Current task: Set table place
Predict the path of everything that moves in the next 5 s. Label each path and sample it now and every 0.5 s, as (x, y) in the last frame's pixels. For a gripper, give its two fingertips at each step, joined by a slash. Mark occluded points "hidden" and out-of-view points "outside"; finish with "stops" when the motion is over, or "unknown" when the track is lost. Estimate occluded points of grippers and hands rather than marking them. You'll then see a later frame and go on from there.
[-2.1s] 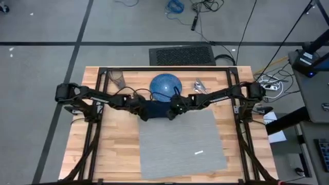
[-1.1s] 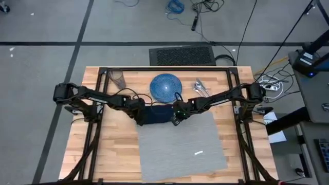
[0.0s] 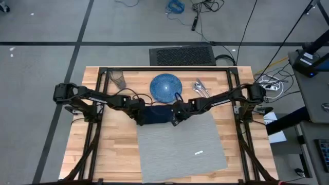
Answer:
navy folded napkin: (156, 115) (156, 115) (156, 116) (154, 116) (151, 116) (150, 117) (146, 119) (135, 124) (131, 126) (131, 126) (128, 127)
left gripper: (142, 114)/(142, 116) (142, 115)/(142, 117) (142, 115)/(142, 117) (143, 113)/(142, 115) (143, 112)/(142, 114) (145, 113)/(144, 116) (143, 119)/(142, 121) (133, 122)/(132, 124) (131, 120)/(130, 123) (134, 126)/(132, 128) (132, 133)/(130, 135)
right gripper: (170, 114)/(170, 116) (167, 113)/(168, 117) (168, 113)/(170, 119) (171, 115)/(174, 121) (175, 118)/(177, 122) (179, 119)/(180, 123) (180, 120)/(182, 123) (180, 120)/(182, 123) (180, 120)/(182, 123) (179, 120)/(181, 123) (177, 120)/(178, 123)

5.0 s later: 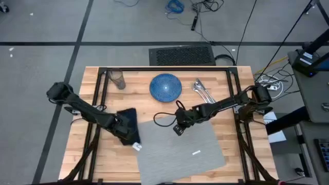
left gripper: (132, 133)/(130, 135) (131, 134)/(129, 136) (133, 136)/(131, 138) (135, 137)/(133, 140) (135, 139)/(131, 143) (134, 141)/(127, 147) (134, 145)/(126, 150) (134, 146)/(126, 150) (135, 145)/(127, 148) (135, 144)/(128, 147) (134, 145)/(130, 147)

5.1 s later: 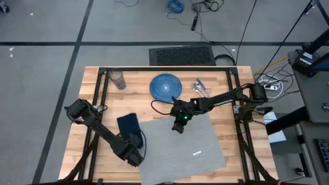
navy folded napkin: (130, 133) (132, 134) (134, 138) (135, 140) (136, 141) (136, 141) (126, 140) (120, 139) stops
left gripper: (134, 145)/(131, 147) (135, 144)/(133, 146) (134, 144)/(132, 145) (135, 144)/(133, 146) (137, 144)/(134, 147) (138, 144)/(135, 147) (130, 145)/(126, 147) (123, 146)/(120, 149) (120, 147)/(116, 149) (118, 147)/(114, 149) (117, 146)/(113, 148)
right gripper: (174, 117)/(176, 120) (174, 117)/(176, 120) (174, 117)/(176, 120) (174, 117)/(176, 119) (175, 116)/(176, 119) (178, 115)/(180, 118) (180, 116)/(182, 119) (183, 118)/(184, 121) (185, 121)/(187, 124) stops

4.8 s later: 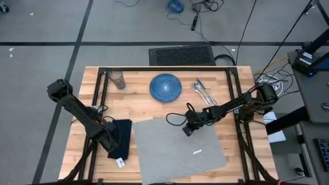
left gripper: (117, 145)/(113, 148) (118, 146)/(114, 149) (114, 146)/(110, 148) (116, 144)/(112, 147) (122, 141)/(115, 149) (141, 122)/(135, 130) (142, 120)/(136, 129) stops
right gripper: (187, 122)/(188, 124) (189, 118)/(190, 121) (189, 118)/(190, 121) (189, 116)/(191, 119) (195, 103)/(199, 103) (197, 90)/(202, 88) (197, 91)/(202, 89) (196, 92)/(202, 90) (196, 91)/(201, 89) (196, 92)/(200, 90) (195, 93)/(199, 91)

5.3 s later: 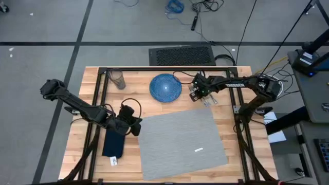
silver fork: (198, 96) (198, 96) (198, 96) (193, 101) (175, 122) (154, 132) (144, 132) stops
left gripper: (143, 119)/(137, 127) (143, 120)/(137, 128) (143, 122)/(137, 129) (145, 121)/(138, 126) (144, 111)/(138, 117) (143, 107)/(137, 113) (142, 107)/(136, 113) (141, 107)/(136, 113) (145, 110)/(139, 116) (155, 111)/(149, 116) (167, 109)/(162, 115)
right gripper: (195, 94)/(198, 92) (195, 94)/(198, 92) (195, 94)/(197, 93) (191, 100)/(193, 98) (172, 121)/(174, 119) (152, 131)/(153, 129) (142, 132)/(143, 130) (140, 132)/(143, 129) (148, 123)/(152, 119) (164, 119)/(169, 114) (180, 121)/(185, 116)

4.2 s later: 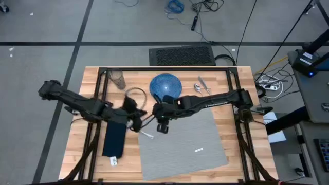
left gripper: (148, 112)/(142, 117) (160, 110)/(154, 116) (172, 109)/(167, 114) (172, 94)/(169, 101) (170, 83)/(167, 92) (165, 96)/(161, 106) (160, 112)/(154, 122) (153, 124)/(148, 132) (143, 138)/(141, 141) (133, 152)/(131, 153) (127, 151)/(125, 153)
right gripper: (154, 118)/(159, 113) (171, 120)/(175, 115) (187, 122)/(191, 117) (186, 127)/(191, 121) (188, 128)/(193, 123) (194, 123)/(198, 118) (199, 117)/(204, 112) (202, 112)/(207, 108) (205, 109)/(209, 104) stops

